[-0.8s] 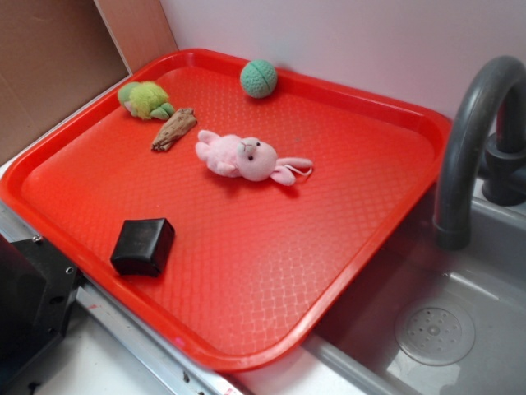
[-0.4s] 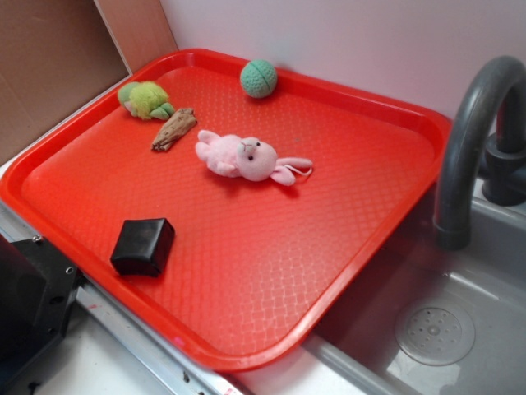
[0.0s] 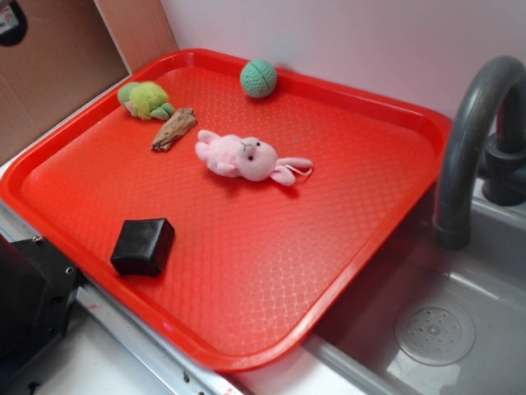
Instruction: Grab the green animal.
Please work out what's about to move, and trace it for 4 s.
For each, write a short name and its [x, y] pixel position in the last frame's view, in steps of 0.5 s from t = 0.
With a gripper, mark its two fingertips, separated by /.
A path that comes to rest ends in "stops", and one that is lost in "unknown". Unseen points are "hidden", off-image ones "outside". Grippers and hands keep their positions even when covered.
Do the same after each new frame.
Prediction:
green plush animal: [145, 100] [145, 100] [145, 100] [145, 100] [145, 100] [141, 102] [136, 106] [111, 67] [97, 43]
robot's right gripper: outside/[13, 34] outside/[39, 23] [11, 58]/[72, 33] [61, 67]/[112, 43] [103, 94]/[148, 68] [126, 124]/[168, 97] [132, 131]/[164, 112] [122, 95]/[153, 82] [87, 36]/[124, 34]

